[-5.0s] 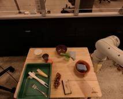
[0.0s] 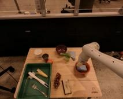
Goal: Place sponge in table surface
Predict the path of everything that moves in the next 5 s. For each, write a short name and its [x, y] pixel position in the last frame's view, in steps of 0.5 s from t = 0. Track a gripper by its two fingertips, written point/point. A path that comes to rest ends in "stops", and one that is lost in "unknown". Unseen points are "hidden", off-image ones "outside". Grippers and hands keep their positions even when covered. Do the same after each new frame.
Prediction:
robot's right gripper: [77, 67]/[78, 61] [77, 65]/[77, 65] [77, 67]/[78, 62] [79, 71]/[79, 59] [79, 70]/[80, 59] [80, 71]/[81, 59] [80, 71]/[81, 60] [81, 71]/[81, 60] stops

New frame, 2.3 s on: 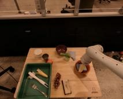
robot's right gripper: [79, 71]/[80, 59] [80, 70]/[81, 60] [81, 71]/[81, 60] [81, 71]/[81, 61] [81, 71]/[81, 61] [81, 71]/[81, 61] [81, 71]/[82, 62] [82, 72]/[82, 62] [81, 70]/[81, 64] [82, 67]/[82, 66] [82, 67]/[82, 66]

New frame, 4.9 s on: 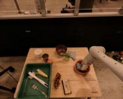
blue sponge: [82, 67] [81, 68] [81, 68] [80, 69] [79, 69] [79, 70] [78, 70] [78, 70] [78, 70] [78, 70] [79, 67]
robot's right gripper: [82, 67]/[82, 66] [81, 66]/[81, 66] [81, 66]/[81, 66] [81, 66]/[81, 65] [80, 67]/[80, 66] [79, 69]/[79, 68] [78, 70]/[78, 69] [77, 70]/[77, 69] [77, 70]/[77, 69] [77, 70]/[77, 69] [79, 67]/[79, 66]

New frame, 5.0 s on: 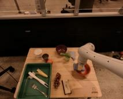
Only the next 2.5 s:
blue sponge: [79, 67] [79, 69] [78, 73] [80, 78] [80, 82] [80, 83]
robot's right gripper: [79, 67]/[79, 66] [78, 67]/[78, 66] [78, 72]/[78, 71] [80, 78]/[80, 77] [80, 82]/[80, 81] [80, 83]/[80, 82]

